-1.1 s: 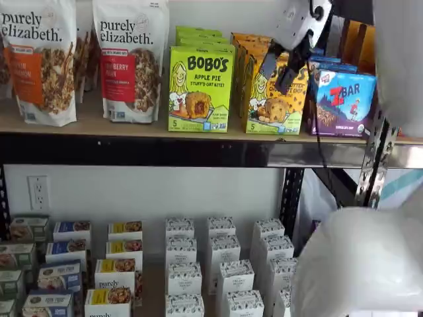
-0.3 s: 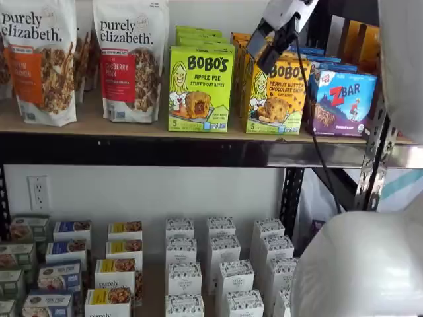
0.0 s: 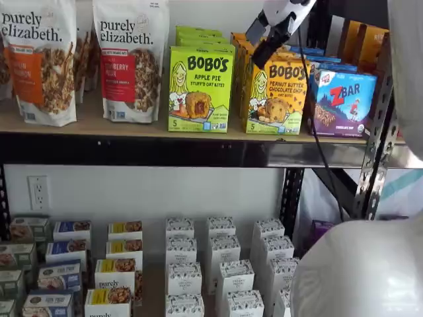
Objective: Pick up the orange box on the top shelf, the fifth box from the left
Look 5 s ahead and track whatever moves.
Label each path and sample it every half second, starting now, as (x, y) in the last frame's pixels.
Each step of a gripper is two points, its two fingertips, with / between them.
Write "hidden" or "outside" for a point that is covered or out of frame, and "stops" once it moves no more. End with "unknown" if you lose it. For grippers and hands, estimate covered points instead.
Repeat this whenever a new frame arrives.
robot gripper: (257, 65)/(250, 40) (256, 66)/(254, 36) (261, 72)/(258, 41) (269, 81)/(264, 51) (273, 86)/(267, 56) (276, 89)/(267, 59) (276, 90)/(266, 61) (273, 90)/(264, 64) (271, 90)/(264, 68) (270, 90)/(263, 71) (269, 90)/(263, 74)

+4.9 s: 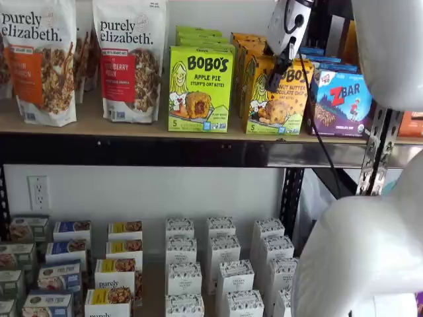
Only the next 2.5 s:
robot gripper: (270, 90)/(263, 73) (268, 89)/(263, 76) (266, 86)/(261, 77) (265, 85)/(261, 77) (268, 82)/(264, 74) (273, 81)/(268, 72)

